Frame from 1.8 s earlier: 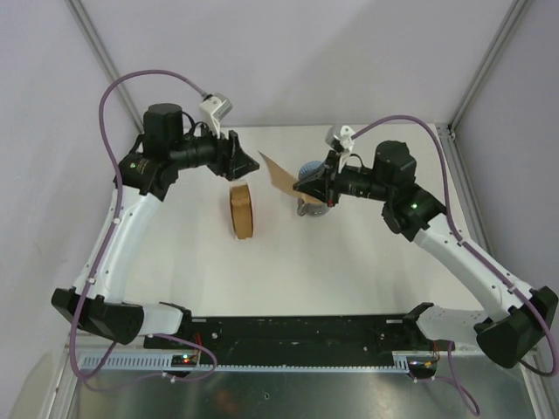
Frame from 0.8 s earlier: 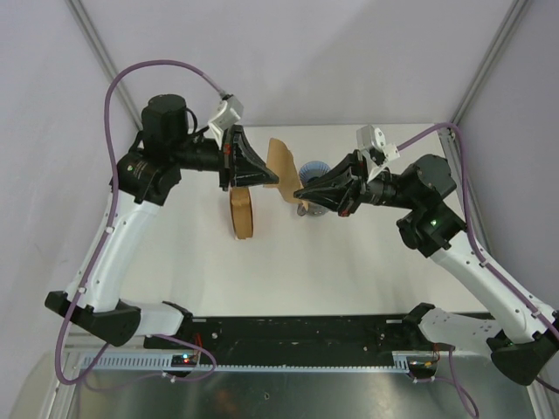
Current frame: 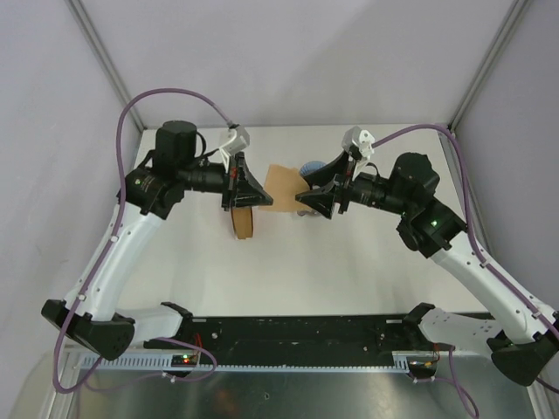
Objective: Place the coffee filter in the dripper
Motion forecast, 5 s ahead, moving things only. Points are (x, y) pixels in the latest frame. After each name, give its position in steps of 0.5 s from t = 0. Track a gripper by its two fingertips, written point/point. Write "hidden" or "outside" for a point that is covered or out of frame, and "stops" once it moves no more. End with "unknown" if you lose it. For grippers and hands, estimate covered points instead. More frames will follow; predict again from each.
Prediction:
brown paper coffee filter: (285, 189) (283, 195) (286, 201) (290, 204) (291, 205) (291, 204) (291, 204) (292, 206) (292, 214) (292, 220) (292, 225)
robot's left gripper: (273, 201)/(273, 201) (270, 207)/(270, 207) (274, 212)/(274, 212) (276, 215)/(276, 215) (276, 214)/(276, 214) (277, 214)/(277, 214) (278, 214)/(278, 214) (278, 214)/(278, 214) (277, 220)/(277, 220) stops
robot's right gripper: (295, 196)/(303, 178) (296, 203)/(306, 182) (293, 209)/(304, 185) (291, 212)/(301, 188) (289, 213)/(300, 189) (288, 212)/(300, 189) (285, 215)/(296, 191) (283, 218)/(294, 194) (316, 212)/(319, 197) (309, 222)/(310, 213) (310, 235)/(309, 222)

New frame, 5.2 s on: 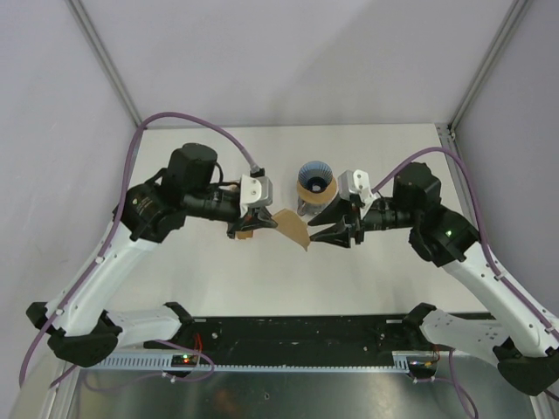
robot's right gripper: (308, 237)/(308, 224) (311, 241)/(310, 225) (304, 248)/(303, 228) (308, 249)/(308, 225) (312, 237)/(312, 225) (311, 232)/(311, 228) (312, 228)/(312, 228) (317, 233)/(317, 227) (318, 238)/(317, 226) (313, 233)/(313, 229) (318, 232)/(318, 226)

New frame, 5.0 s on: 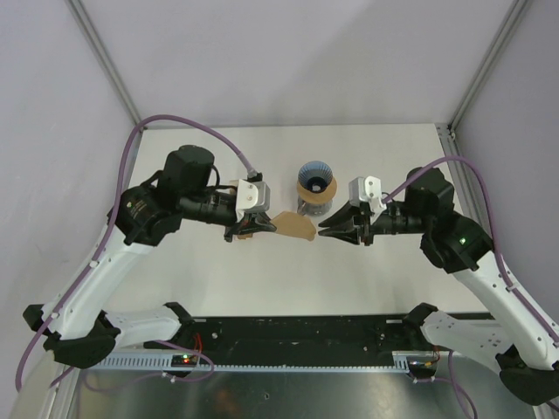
brown paper coffee filter: (294, 226) (294, 226) (293, 226) (293, 225) (294, 224) (294, 225) (292, 226) (290, 227) (289, 228) (291, 203) (289, 155)
robot's left gripper: (277, 229)/(277, 229) (277, 229)/(277, 229) (277, 229)/(277, 229) (277, 229)/(277, 229) (278, 230)/(278, 230) (278, 232)/(278, 232) (278, 231)/(278, 231) (278, 232)/(278, 232) (278, 231)/(278, 231) (266, 184)/(276, 207) (240, 153)/(262, 173)
robot's right gripper: (318, 232)/(318, 226) (317, 235)/(316, 229) (315, 234)/(315, 230) (315, 231)/(315, 228) (315, 229)/(315, 227) (316, 225)/(317, 223) (310, 233)/(310, 229) (314, 227)/(314, 226) (313, 227)/(313, 227) (310, 204)/(310, 204) (304, 172)/(304, 172)

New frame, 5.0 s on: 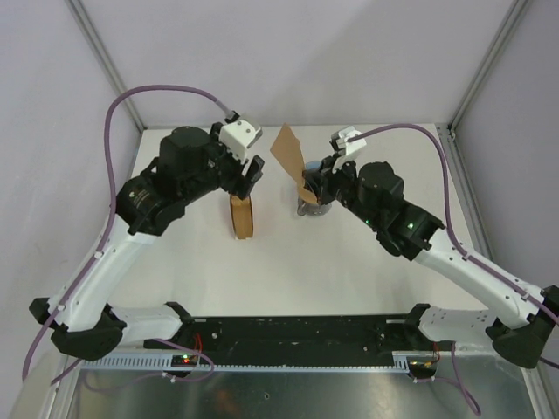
brown paper coffee filter: (289, 155) (277, 145) (279, 145) (280, 146) (272, 148) (272, 150) (270, 152) (270, 152) (272, 151) stops
robot's left gripper: (240, 153)/(262, 172) (266, 158)/(282, 176) (271, 165)/(271, 165) (262, 158)/(262, 158) (255, 151)/(272, 166) (268, 158)/(275, 165) (271, 162)/(274, 165) (269, 162)/(273, 167) (268, 165)/(272, 170) (273, 169)/(273, 169) (265, 164)/(265, 164)
robot's right gripper: (304, 172)/(304, 172) (279, 168)/(279, 168) (275, 167)/(275, 167) (280, 165)/(280, 165) (273, 169)/(273, 169) (269, 171)/(269, 171) (267, 171)/(267, 171) (269, 172)/(269, 172) stops

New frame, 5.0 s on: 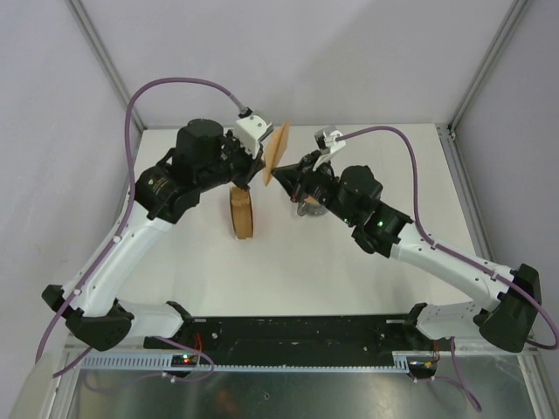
brown paper coffee filter: (276, 151) (281, 153) (283, 156) (276, 156) (269, 155) (276, 155) (277, 155) (283, 155) (287, 155) (280, 156) (284, 159)
robot's left gripper: (265, 163)/(265, 163) (267, 165)/(269, 167) (265, 162)/(271, 168) (262, 159)/(272, 168) (269, 159)/(278, 169) (266, 164)/(274, 172) (274, 172)/(274, 172) (266, 165)/(266, 165) (263, 162)/(269, 168) (266, 163)/(275, 178) (274, 181)/(280, 195)

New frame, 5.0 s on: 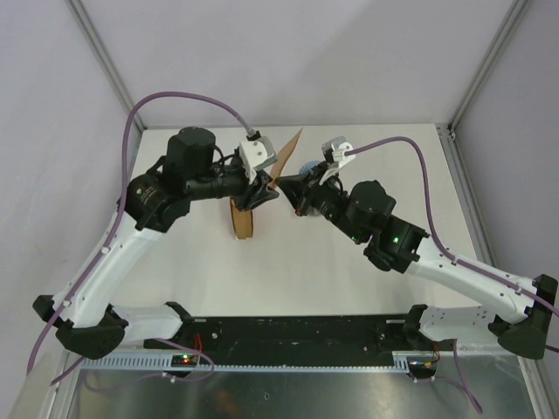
brown paper coffee filter: (284, 159) (281, 157) (280, 157) (279, 157) (276, 152) (272, 146) (268, 143) (268, 136) (270, 134) (268, 143) hidden
robot's left gripper: (273, 181)/(279, 194) (270, 175)/(275, 187) (269, 177)/(273, 185) (271, 180)/(271, 180) (257, 163)/(257, 163) (251, 158)/(251, 158) (252, 158)/(252, 158) (253, 158)/(253, 158) (260, 162)/(260, 162) (259, 170)/(259, 170) (252, 155)/(262, 164)
robot's right gripper: (277, 179)/(277, 179) (276, 178)/(276, 178) (275, 178)/(275, 178) (273, 178)/(273, 178) (277, 173)/(277, 173) (276, 161)/(281, 160) (257, 158)/(281, 151) (265, 149)/(280, 148) (265, 152)/(276, 152) (268, 144)/(270, 144) (263, 152)/(263, 152)

